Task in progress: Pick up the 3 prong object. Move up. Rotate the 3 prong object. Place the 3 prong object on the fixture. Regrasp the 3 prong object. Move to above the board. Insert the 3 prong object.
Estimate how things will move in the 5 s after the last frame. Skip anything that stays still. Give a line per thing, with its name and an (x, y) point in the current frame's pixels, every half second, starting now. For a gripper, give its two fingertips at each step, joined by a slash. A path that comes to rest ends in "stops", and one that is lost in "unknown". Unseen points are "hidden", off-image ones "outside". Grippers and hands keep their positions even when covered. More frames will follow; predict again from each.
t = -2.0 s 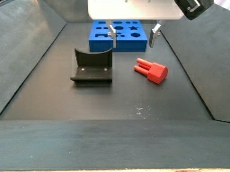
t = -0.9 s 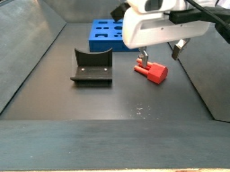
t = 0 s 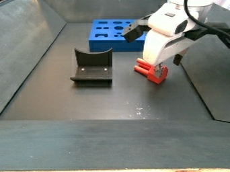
red three-prong object: (152, 71) (152, 70) (153, 67) (153, 67) (153, 66) (156, 57) (158, 49) (150, 55) (150, 57) (154, 56) (157, 57)
gripper: (158, 75)/(174, 65) (154, 79)/(169, 69) (158, 77)/(165, 72) (159, 77)/(165, 73) (159, 76)/(165, 71) (161, 68)/(168, 64) (163, 61)/(170, 57) (153, 68)/(161, 63) (151, 67)/(160, 65) (150, 66)/(162, 66) (149, 65)/(162, 67)

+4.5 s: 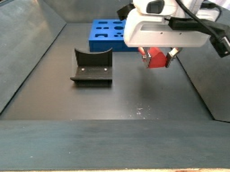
red three-prong object: (154, 56) (157, 57) (160, 57) (163, 58) (168, 59) (171, 63) (175, 67) (172, 68) (169, 70) (166, 72) (163, 74)
gripper: (150, 66)/(162, 66) (149, 65)/(162, 67) (150, 64)/(162, 68) (151, 63)/(161, 69) (153, 62)/(159, 70) (154, 62)/(157, 70) (157, 63)/(155, 69) (159, 63)/(153, 69) (160, 64)/(151, 67) (161, 66)/(150, 66) (162, 67)/(150, 67)

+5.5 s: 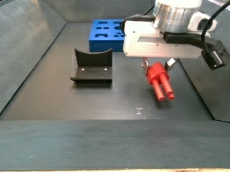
red three-prong object: (160, 79) (158, 84) (157, 86) stops
gripper: (160, 75)/(148, 75) (163, 80)/(142, 80) (167, 73)/(141, 72) (170, 64)/(142, 62) (169, 59)/(145, 62) (166, 58)/(147, 66) (161, 56)/(152, 69) (157, 54)/(157, 70) (152, 54)/(162, 71) (148, 54)/(167, 70) (145, 56)/(170, 69)

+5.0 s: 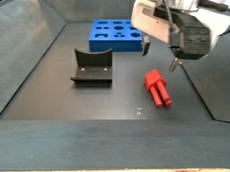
red three-prong object: (157, 86) (157, 86) (157, 86) (157, 86) (157, 86) (157, 86) (157, 86) (158, 84) (161, 74) (164, 64) (166, 54)
gripper: (145, 56)/(170, 69) (143, 58)/(171, 66) (143, 60)/(171, 64) (143, 64)/(171, 66) (142, 72)/(169, 73) (141, 77)/(167, 79) (140, 80)/(166, 81) (147, 78)/(159, 79) (149, 69)/(161, 70) (150, 61)/(163, 63) (152, 51)/(165, 52)

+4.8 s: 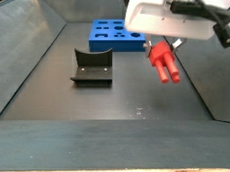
red three-prong object: (164, 59) (168, 47) (172, 32) (165, 22) (147, 18) (131, 15) (120, 17) (110, 20) (100, 22) (96, 34) (95, 51)
gripper: (151, 55)/(164, 56) (153, 44)/(167, 46) (157, 31)/(171, 33) (148, 22)/(163, 24) (132, 19)/(146, 20) (119, 17)/(132, 18) (109, 17)/(122, 18) (99, 16)/(113, 18) (91, 15)/(105, 16) (87, 23)/(100, 23) (87, 45)/(99, 44)

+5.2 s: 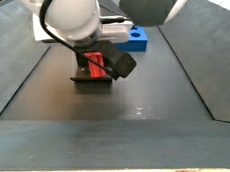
gripper: (87, 46)/(98, 45) (86, 46)/(98, 45) (76, 38)/(104, 37) (72, 17)/(103, 16) (74, 4)/(104, 3) (75, 6)/(105, 3) (75, 8)/(105, 4) (75, 7)/(106, 5) (75, 6)/(107, 4) (75, 5)/(108, 3) (78, 19)/(109, 16)

